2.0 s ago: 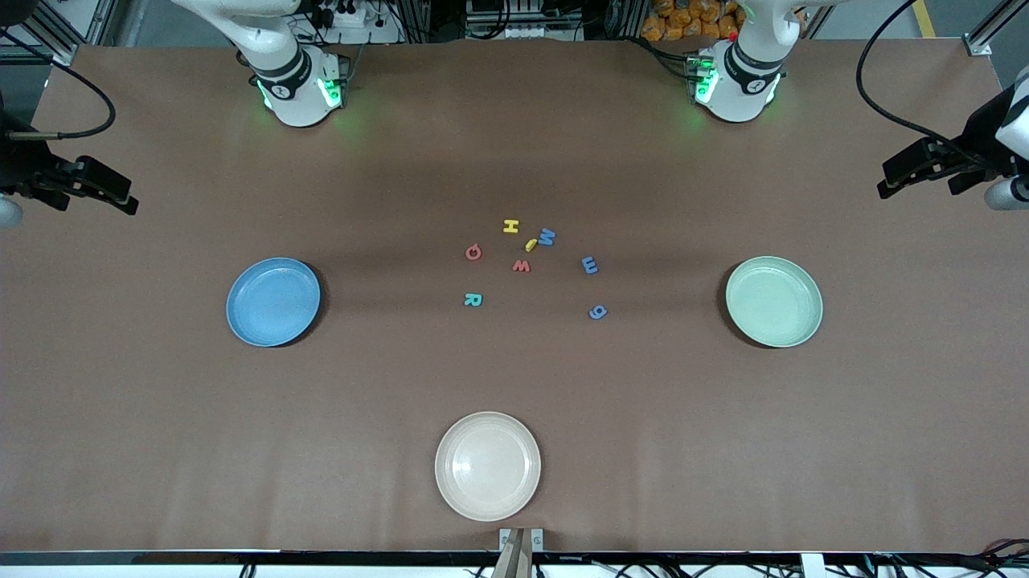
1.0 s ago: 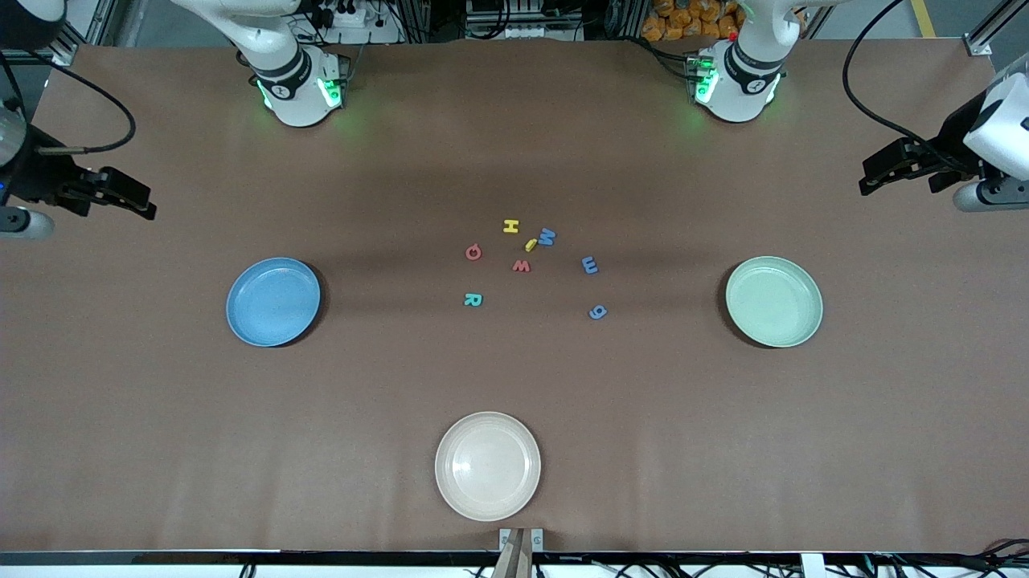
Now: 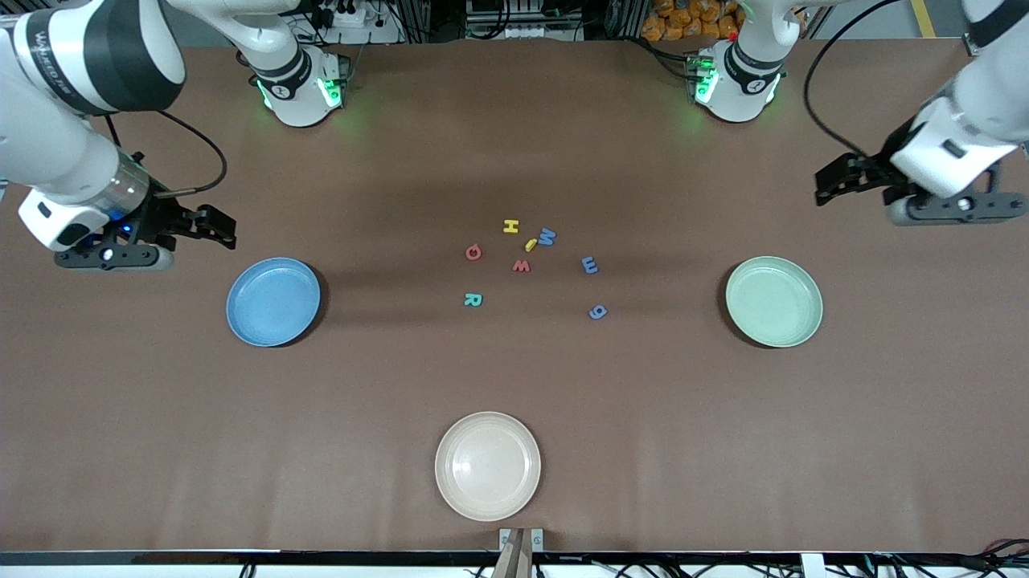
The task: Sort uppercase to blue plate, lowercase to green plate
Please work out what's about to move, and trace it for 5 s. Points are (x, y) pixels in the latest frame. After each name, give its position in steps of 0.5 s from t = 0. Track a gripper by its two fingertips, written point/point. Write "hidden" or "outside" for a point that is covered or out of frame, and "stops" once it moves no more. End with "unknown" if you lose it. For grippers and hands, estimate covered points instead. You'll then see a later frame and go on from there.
teal letter R: (473, 300) (473, 300) (473, 300) (473, 300) (473, 300) (473, 300) (473, 300) hidden hidden hidden (301, 311)
robot's left gripper: (822, 201)/(884, 199) (752, 229)/(809, 230) (707, 250)/(760, 253) (683, 261)/(732, 267) (664, 261)/(709, 281) (648, 270)/(688, 296) (622, 280)/(657, 310) (595, 294)/(625, 326) (587, 291)/(612, 324) stops
robot's right gripper: (175, 245)/(230, 244) (277, 264)/(329, 264) (385, 289)/(433, 286) (444, 295)/(487, 297) (456, 302)/(491, 304) (453, 302)/(485, 304) (463, 304)/(479, 304) (382, 320)/(400, 321) (278, 318)/(296, 315) (277, 310)/(298, 307) (278, 309)/(323, 304)

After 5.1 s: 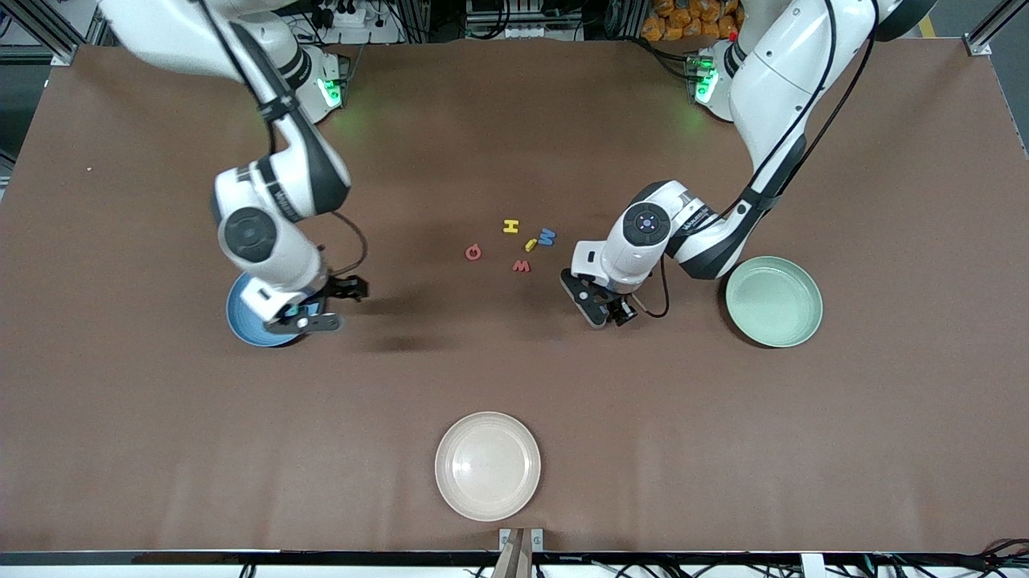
red letter Q: (473, 252) (473, 252) hidden hidden hidden hidden hidden (276, 318) (273, 324) stops
robot's left gripper: (591, 295)/(609, 319) (592, 300)/(606, 319) (594, 305)/(601, 315) (609, 318)/(617, 327) (677, 319)/(687, 328) (744, 311)/(754, 319) (759, 298)/(769, 307) (760, 295)/(775, 308) (742, 294)/(761, 306) (685, 281)/(707, 288) (648, 271)/(671, 270)
robot's right gripper: (307, 301)/(353, 299) (413, 272)/(455, 272) (463, 253)/(498, 253) (457, 257)/(490, 256) (458, 260)/(484, 260) (455, 267)/(471, 267) (337, 302)/(354, 300) (261, 315)/(278, 311) (260, 310)/(305, 301) (385, 272)/(429, 269) (468, 234)/(509, 234)

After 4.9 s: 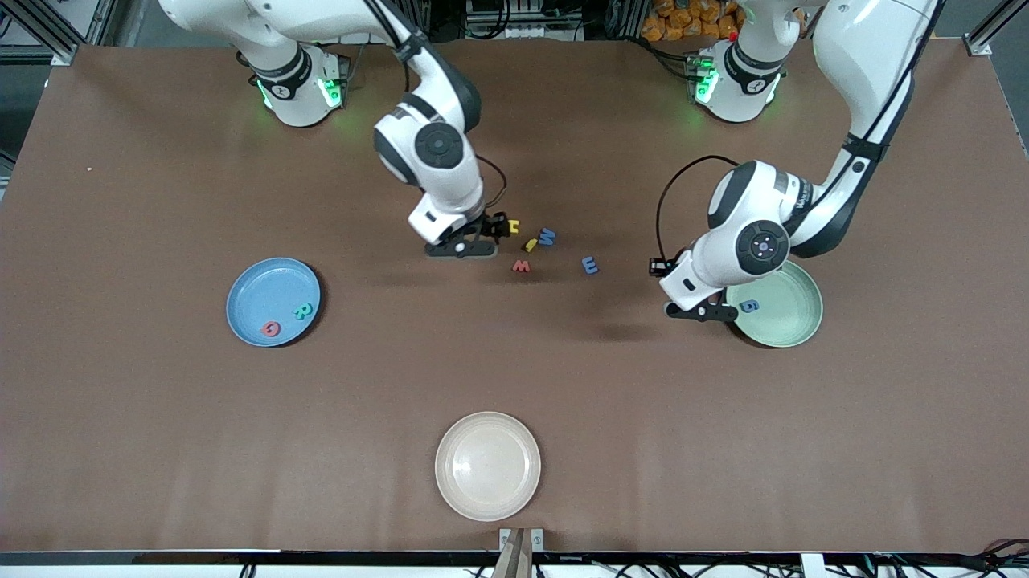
yellow letter H: (511, 226) hidden hidden hidden hidden hidden hidden (275, 310) stops
robot's left gripper: (656, 274)/(679, 275) (628, 266)/(651, 263) (605, 265)/(627, 259) (582, 264)/(603, 257) stops
robot's right gripper: (455, 241)/(497, 240) (485, 221)/(525, 222) (489, 227)/(523, 227) (501, 231)/(516, 231) (477, 249)/(492, 248) (345, 296)/(362, 293) (248, 308)/(265, 304) (243, 307)/(280, 297) (288, 303)/(331, 299) (367, 283)/(410, 284) (405, 269)/(447, 274)

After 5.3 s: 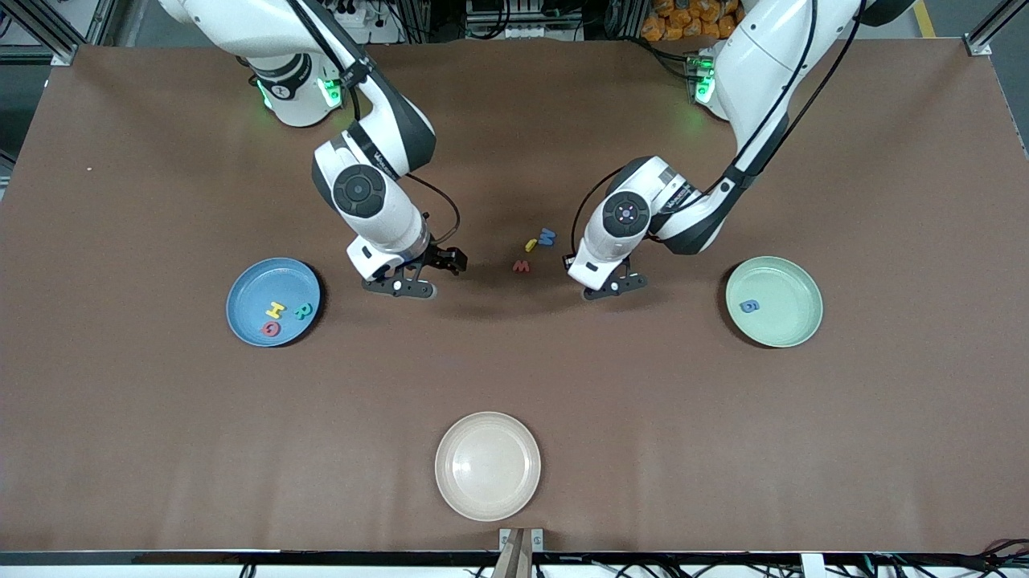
robot's left gripper: (581, 268)/(595, 264) (583, 268)/(594, 265) (638, 273)/(650, 271) (762, 288)/(775, 290) (792, 289)/(804, 292) (774, 290)/(786, 292) (764, 290)/(786, 294) (757, 294)/(787, 301) (763, 308)/(803, 317) (779, 316)/(827, 325) (789, 317)/(838, 325)
robot's right gripper: (412, 266)/(454, 271) (437, 248)/(478, 257) (455, 240)/(495, 250) (474, 233)/(509, 245) (427, 259)/(464, 270) (365, 292)/(405, 298) (430, 282)/(468, 265) (527, 254)/(550, 227) (549, 253)/(559, 227) (551, 250)/(556, 224) (547, 245)/(552, 220)

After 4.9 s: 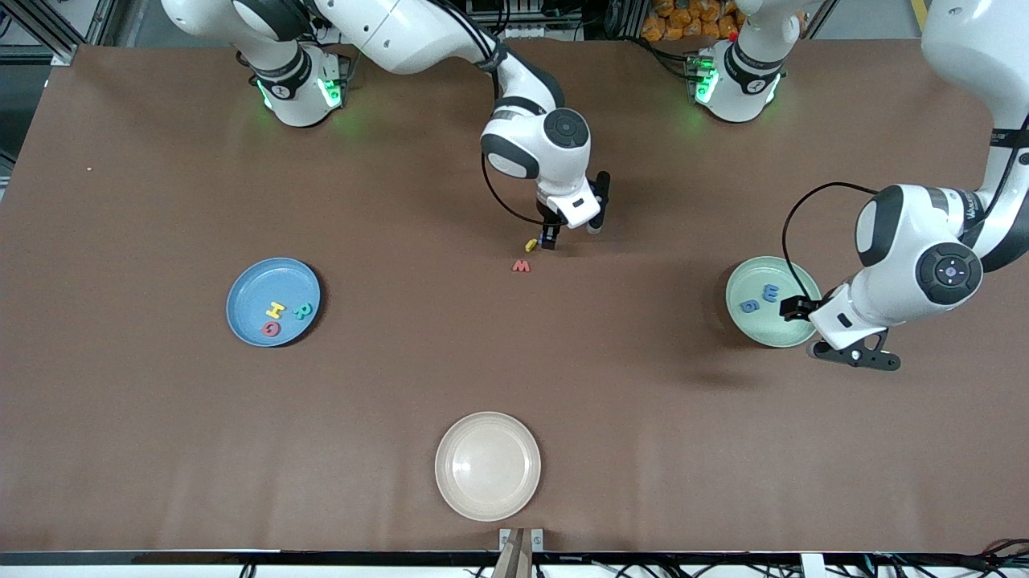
robot's left gripper: (788, 318)/(838, 326) (784, 315)/(832, 323) (783, 315)/(831, 322) (779, 313)/(826, 321) (776, 313)/(820, 321) (751, 302)/(778, 303) (651, 277)/(678, 280) (542, 249)/(568, 253) (519, 245)/(544, 252) (514, 242)/(538, 250) (515, 235)/(539, 246)
robot's right gripper: (548, 245)/(554, 220) (545, 247)/(550, 222) (542, 254)/(548, 230) (544, 250)/(548, 235) (545, 247)/(551, 232) (461, 278)/(472, 261) (297, 304)/(312, 290) (249, 302)/(265, 289) (224, 305)/(262, 274) (146, 265)/(198, 227) (48, 230)/(117, 210)

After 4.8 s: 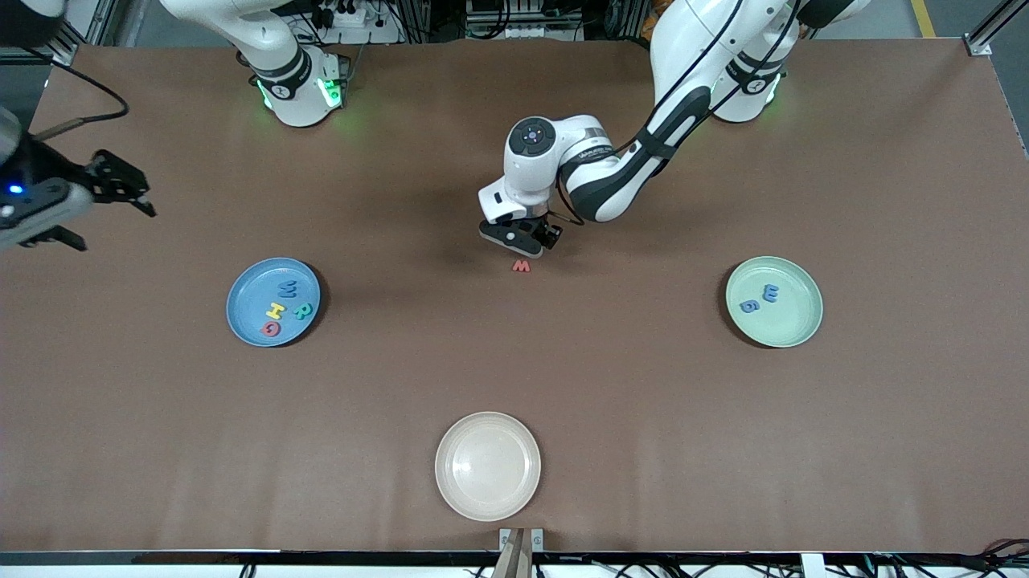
robot's left gripper: (513, 238)/(537, 248) (520, 234)/(542, 245) (526, 237)/(541, 244) (528, 239)/(538, 244) (523, 241)/(534, 246) (527, 245)/(531, 247) (569, 267)/(572, 269) (687, 281)/(691, 284) (747, 272)/(751, 275) (744, 269)/(760, 284) (694, 277)/(714, 292)
robot's right gripper: (89, 244)/(152, 213) (40, 210)/(106, 204) (32, 195)/(97, 195) (33, 196)/(98, 196) (46, 198)/(110, 200) (45, 196)/(109, 199) (42, 202)/(107, 205) (44, 204)/(109, 205) (42, 210)/(107, 212) stops

